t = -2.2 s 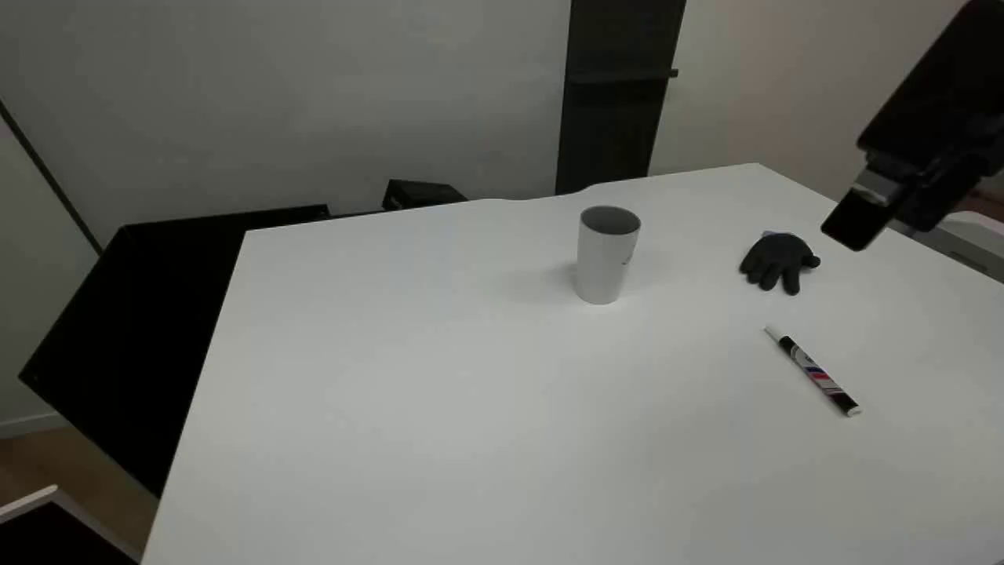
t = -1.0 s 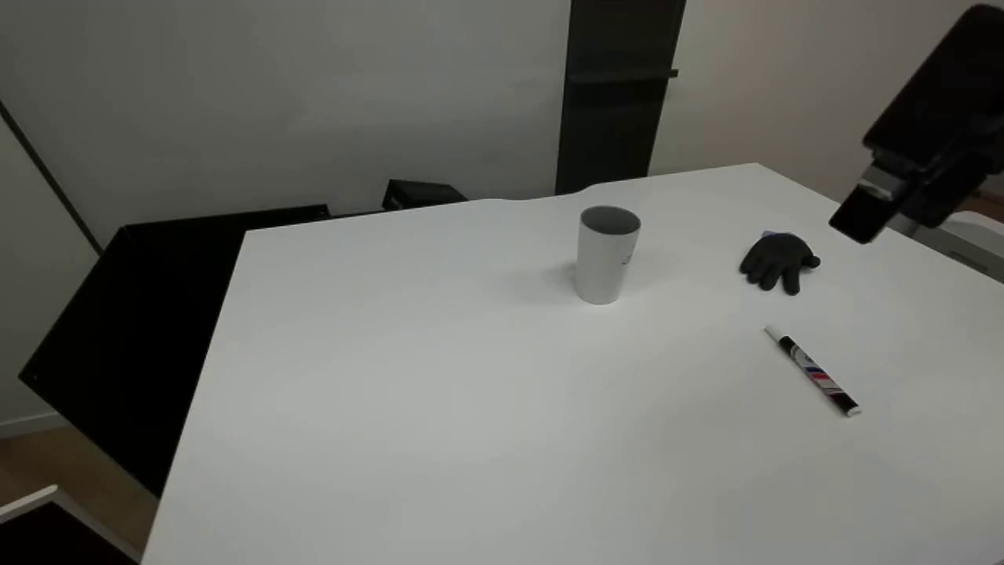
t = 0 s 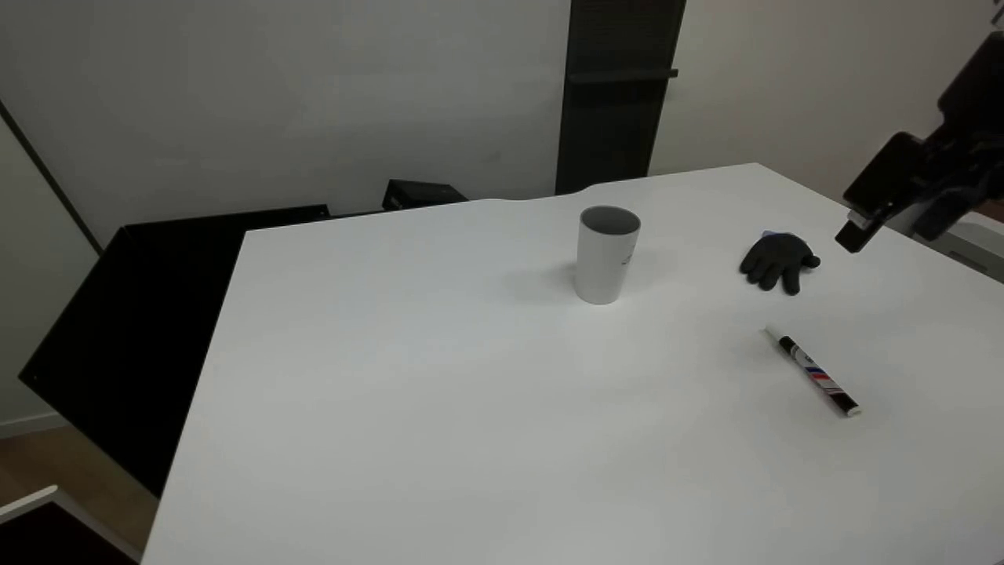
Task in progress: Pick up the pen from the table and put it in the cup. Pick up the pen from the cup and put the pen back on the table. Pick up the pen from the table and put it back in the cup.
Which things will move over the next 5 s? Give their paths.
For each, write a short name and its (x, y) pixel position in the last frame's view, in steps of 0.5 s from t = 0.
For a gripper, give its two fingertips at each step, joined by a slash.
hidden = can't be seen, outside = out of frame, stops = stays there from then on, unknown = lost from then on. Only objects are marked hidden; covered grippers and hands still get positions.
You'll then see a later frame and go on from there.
gripper: (921, 231)/(851, 242) (911, 260)/(843, 273) (880, 292)/(816, 307) (857, 324)/(794, 337) (862, 344)/(795, 353) (865, 348)/(798, 357) (879, 358)/(812, 370) (892, 372)/(824, 383) (864, 374)/(796, 377) (853, 377)/(786, 378) (848, 388)/(800, 389)

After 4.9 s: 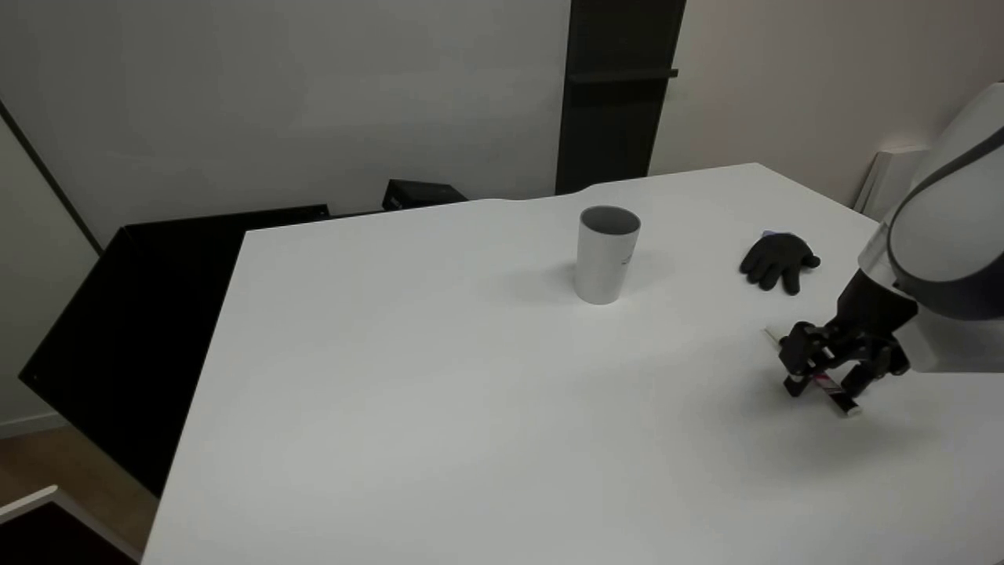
black and white marker pen: (813, 370) (815, 370) (817, 369) (808, 337) (793, 285) (777, 232) (763, 188) (754, 172) (753, 172) (753, 173) (742, 171)
gripper: (850, 388)/(794, 388) (833, 386)/(807, 387) (844, 387)/(819, 386) (833, 362)/(808, 359) (812, 305)/(787, 299) (794, 246)/(769, 237) (776, 205)/(751, 194) (766, 186)/(740, 174) (767, 189)/(741, 177) (767, 189)/(741, 177) (758, 188)/(732, 175)

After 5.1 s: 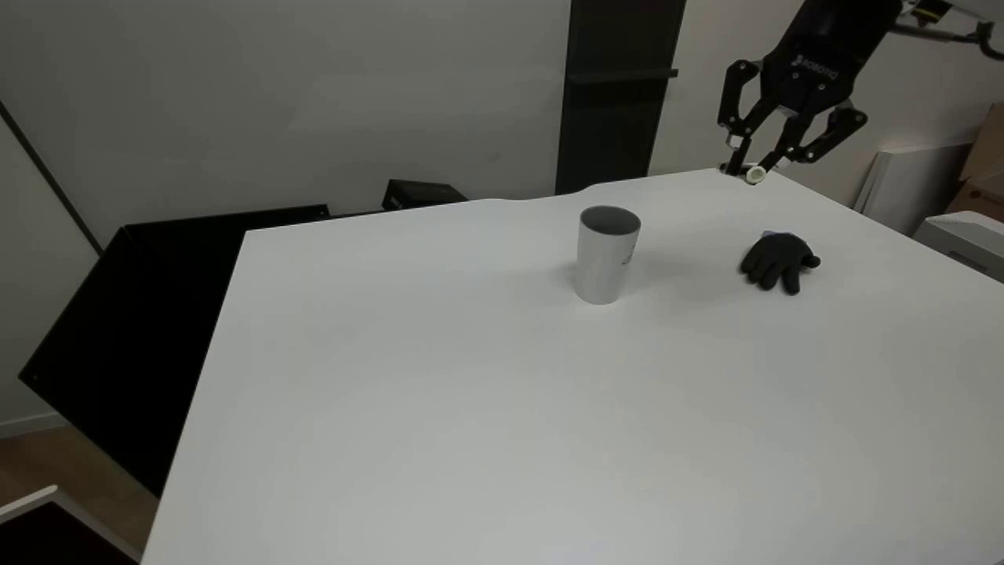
black and white marker pen: (740, 171) (692, 170) (652, 161) (617, 160) (589, 174) (587, 183) (596, 202) (590, 219) (593, 231) (596, 242) (599, 254)
gripper: (753, 187)/(727, 175) (701, 187)/(677, 176) (659, 169)/(635, 159) (619, 167)/(596, 157) (588, 181)/(569, 172) (584, 187)/(567, 178) (593, 205)/(578, 196) (595, 222)/(577, 211) (605, 208)/(567, 186) (630, 190)/(579, 166) (652, 166)/(598, 143)

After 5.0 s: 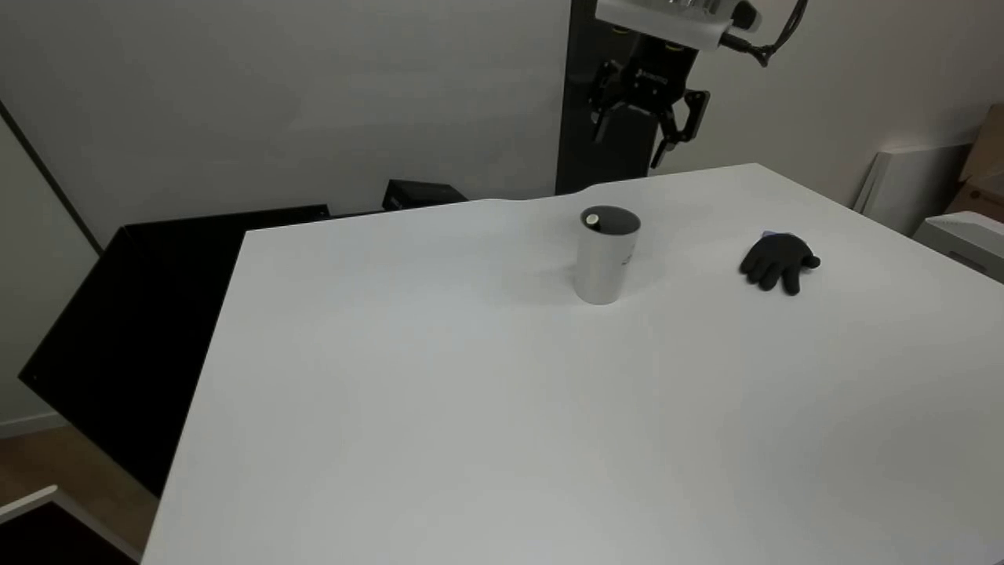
gripper: (652, 166)/(598, 143) (668, 163)/(607, 147) (657, 185)/(593, 172) (646, 198)/(580, 188) (645, 204)/(578, 196) (644, 206)/(577, 201) (640, 210)/(574, 208) (639, 215)/(572, 213) (637, 220)/(578, 218) (617, 222)/(588, 221) (612, 220)/(591, 219)

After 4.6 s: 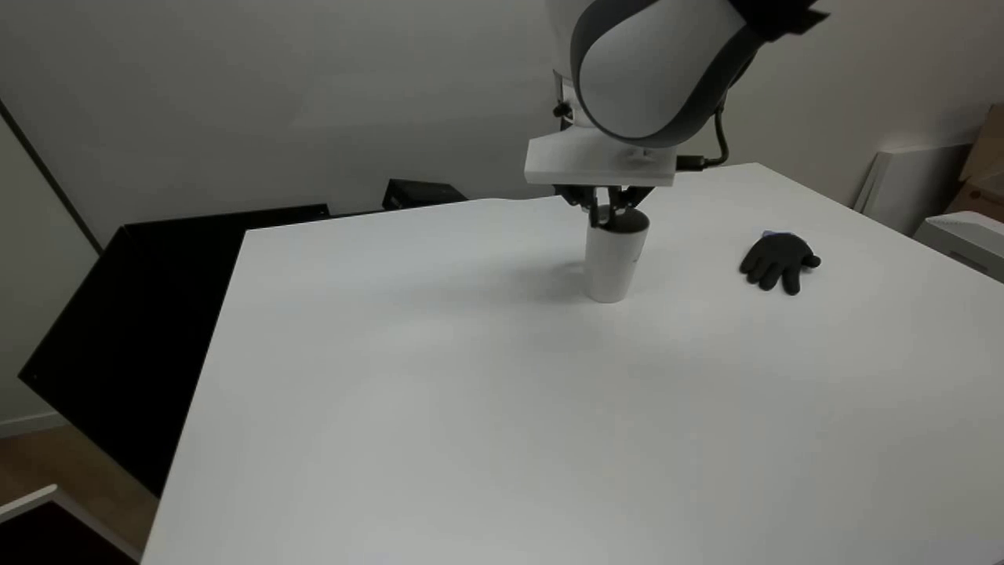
black and white marker pen: (606, 256) (601, 251) (593, 226) (584, 198) (576, 171) (595, 283) (620, 332) (646, 376) (631, 396) (607, 408) (592, 412)
gripper: (614, 223)/(591, 221) (609, 216)/(589, 214) (602, 174)/(582, 172) (605, 120)/(583, 116) (590, 129)/(566, 125) (600, 228)/(575, 229) (646, 296)/(619, 302) (648, 318)/(622, 324) (631, 324)/(603, 329) (607, 288)/(548, 293) (595, 256)/(526, 251)

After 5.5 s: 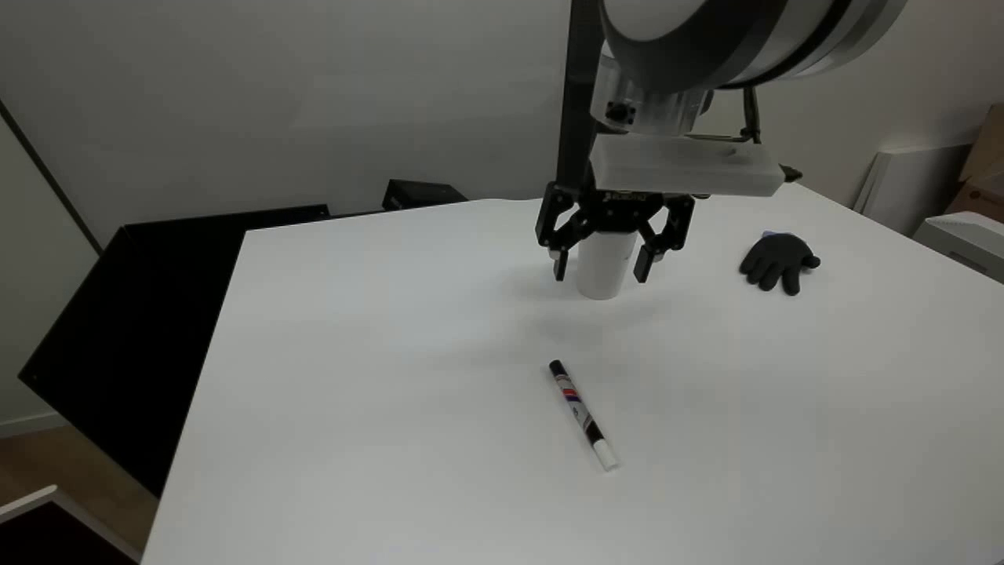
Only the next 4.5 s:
gripper: (636, 277)/(561, 275) (638, 281)/(564, 281) (639, 294)/(565, 297) (624, 338)/(549, 348) (628, 375)/(552, 387) (640, 402)/(564, 416) (638, 415)/(563, 427) (626, 422)/(551, 434) (620, 425)/(545, 438) (600, 433)/(557, 441)

